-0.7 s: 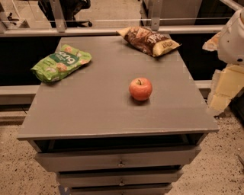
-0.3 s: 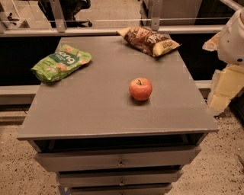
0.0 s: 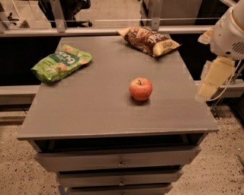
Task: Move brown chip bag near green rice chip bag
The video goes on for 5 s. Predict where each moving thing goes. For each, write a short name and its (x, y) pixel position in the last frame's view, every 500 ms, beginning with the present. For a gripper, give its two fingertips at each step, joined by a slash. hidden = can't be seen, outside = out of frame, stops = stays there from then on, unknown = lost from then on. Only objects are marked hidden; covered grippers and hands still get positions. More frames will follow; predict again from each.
brown chip bag: (149, 42) (149, 42) (149, 42) (149, 42) (149, 42) (149, 42) (149, 42) (149, 41) (148, 39) (143, 36) (130, 28)
robot gripper with yellow fingers: (199, 99)/(201, 84) (182, 70)/(186, 57) (173, 60)/(177, 49) (165, 58)/(169, 47) (149, 52)/(153, 43) (144, 51)/(149, 42) (139, 51)/(145, 42) (143, 51)/(148, 42) (147, 48)/(150, 42) (147, 41)/(149, 38) (138, 32)/(140, 29)

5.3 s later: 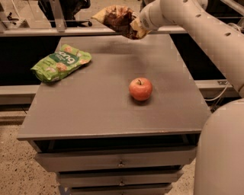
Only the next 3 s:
brown chip bag: (122, 22) (108, 27) (92, 34) (79, 40) (71, 46) stops
green rice chip bag: (61, 64) (61, 64) (61, 64) (60, 64) (56, 66) stops
robot gripper with yellow fingers: (130, 26)/(132, 24) (117, 30)/(119, 27) (101, 36)/(103, 33) (89, 42)/(90, 39) (81, 49)/(83, 46) (78, 53)/(81, 44) (76, 58)/(80, 44)

